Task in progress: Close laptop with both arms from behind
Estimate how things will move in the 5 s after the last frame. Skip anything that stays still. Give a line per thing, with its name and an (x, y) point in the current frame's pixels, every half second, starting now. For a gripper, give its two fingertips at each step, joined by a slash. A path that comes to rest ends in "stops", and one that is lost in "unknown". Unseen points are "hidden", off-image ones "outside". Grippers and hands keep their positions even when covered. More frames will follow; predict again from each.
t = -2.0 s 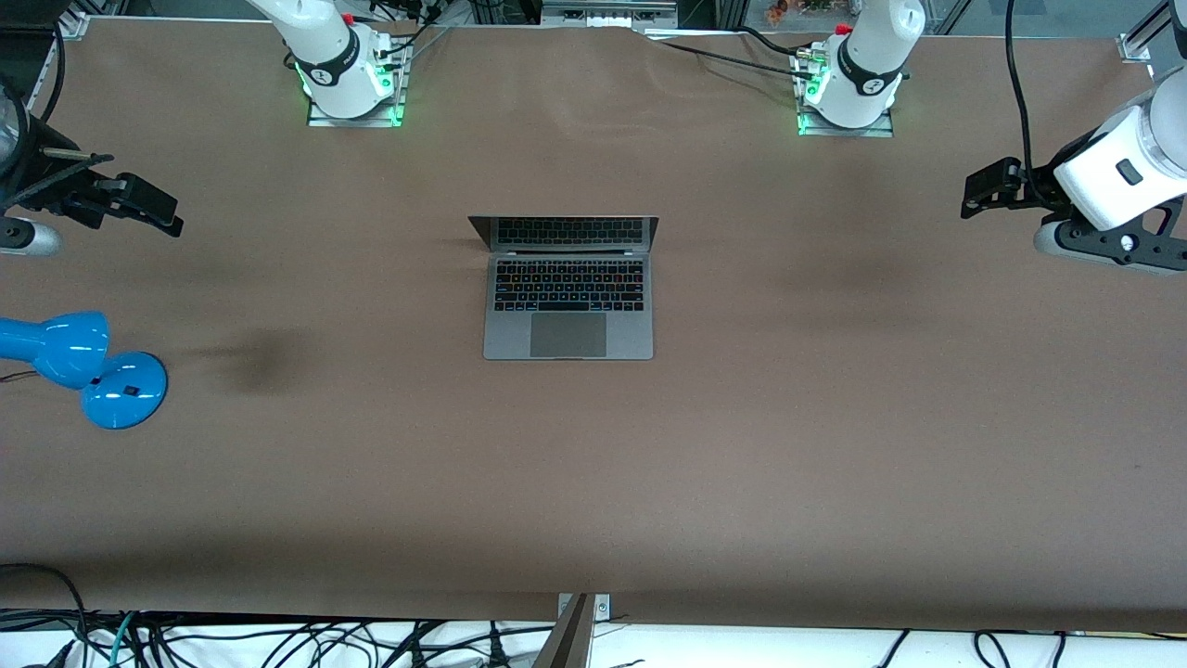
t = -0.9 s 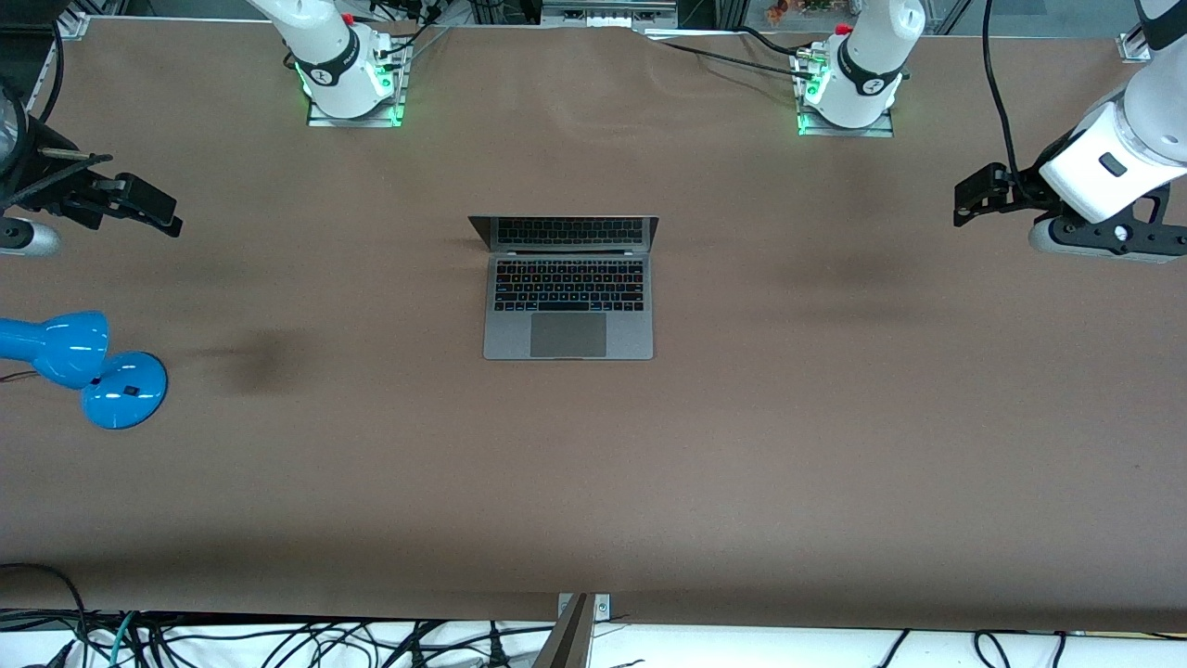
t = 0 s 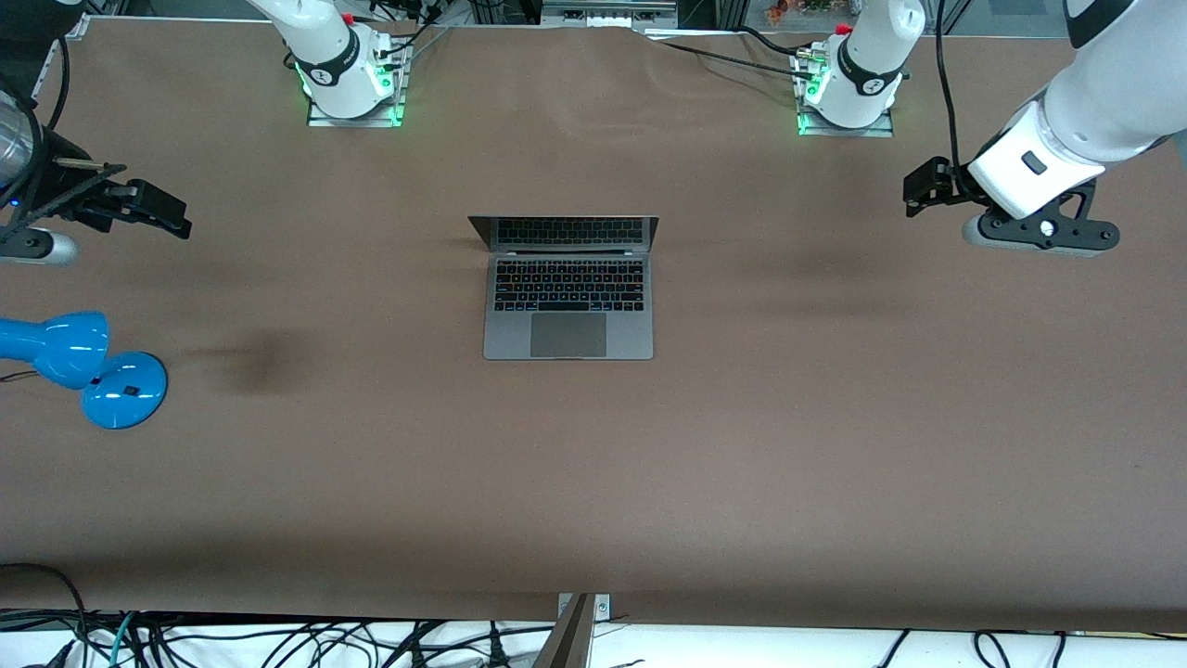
robot's left gripper: (910, 211)/(983, 219) (875, 205)/(947, 211) (788, 190)/(857, 189) (704, 166)/(741, 161) (679, 153)/(680, 153) (665, 166)/(665, 166) (655, 185)/(656, 185) (646, 205)/(647, 205) (643, 227)/(643, 227) (643, 242)/(643, 242) (642, 251)/(642, 250)
robot's right gripper: (114, 226)/(186, 232) (183, 225)/(236, 221) (278, 209)/(298, 204) (355, 189)/(359, 188) (421, 182)/(421, 182) (449, 189)/(450, 189) (489, 195)/(490, 195) (490, 201)/(491, 201) (491, 207)/(491, 207) (491, 222)/(491, 222) (486, 239)/(487, 239)

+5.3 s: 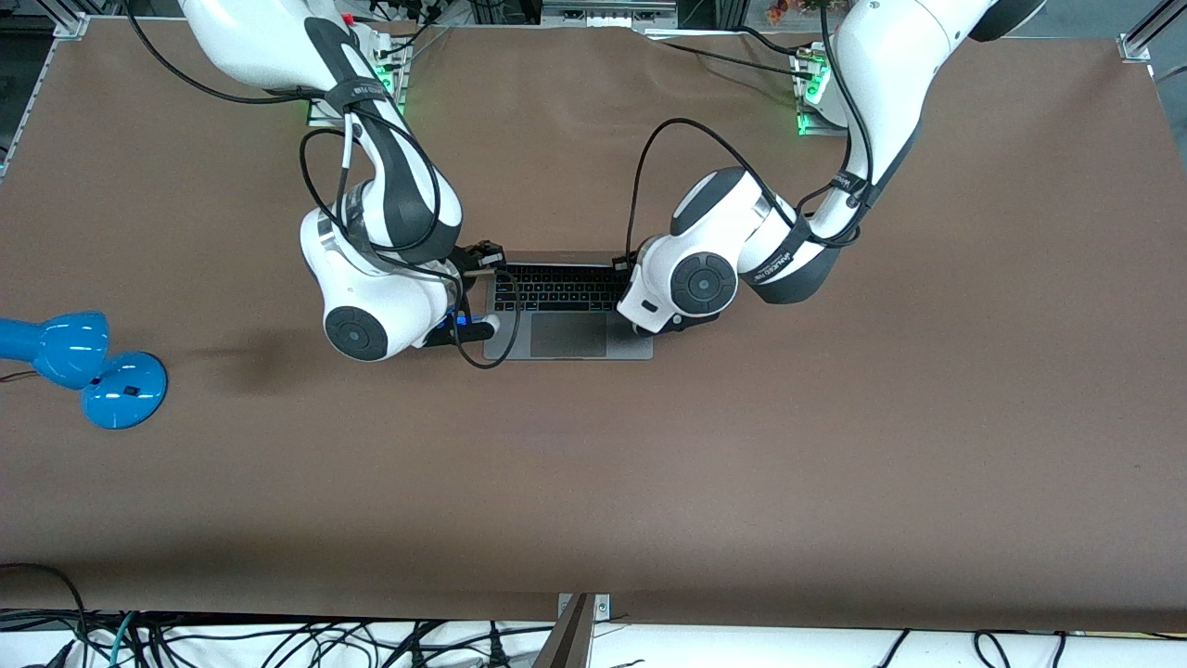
robot's left gripper: (641, 255)/(642, 255) (644, 265)/(644, 265) (642, 275)/(643, 275) (641, 286)/(641, 285) (643, 293)/(644, 293) (645, 302)/(645, 302) (645, 308)/(645, 308) (645, 310)/(645, 310) (639, 315)/(649, 311) (628, 325)/(670, 312) (658, 314)/(709, 299)
robot's right gripper: (485, 246)/(486, 246) (488, 258)/(489, 258) (485, 272)/(486, 272) (486, 288)/(487, 288) (489, 301)/(489, 301) (490, 310)/(491, 310) (484, 318)/(485, 318) (484, 324)/(484, 324) (484, 325)/(484, 325) (480, 332)/(493, 329) (435, 351)/(474, 343)

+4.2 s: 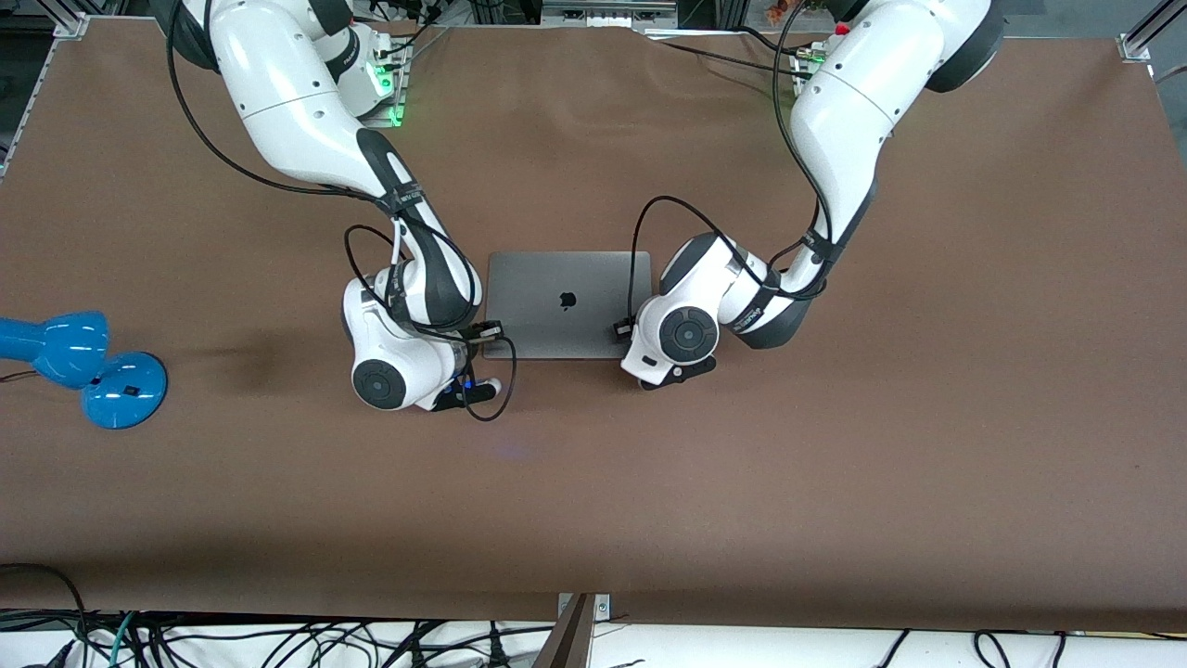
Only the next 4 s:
robot's left gripper: (635, 321)/(655, 314) (632, 327)/(679, 312) (676, 302)/(731, 286) (733, 290)/(794, 275) (799, 282)/(865, 274) (889, 256)/(961, 256) (930, 225)/(1002, 230) (952, 199)/(1025, 209) (948, 196)/(1020, 206)
robot's right gripper: (484, 326)/(485, 326) (475, 335)/(492, 331) (410, 354)/(455, 346) (324, 330)/(383, 321) (212, 290)/(277, 287) (122, 249)/(195, 250) (142, 208)/(219, 215) stops

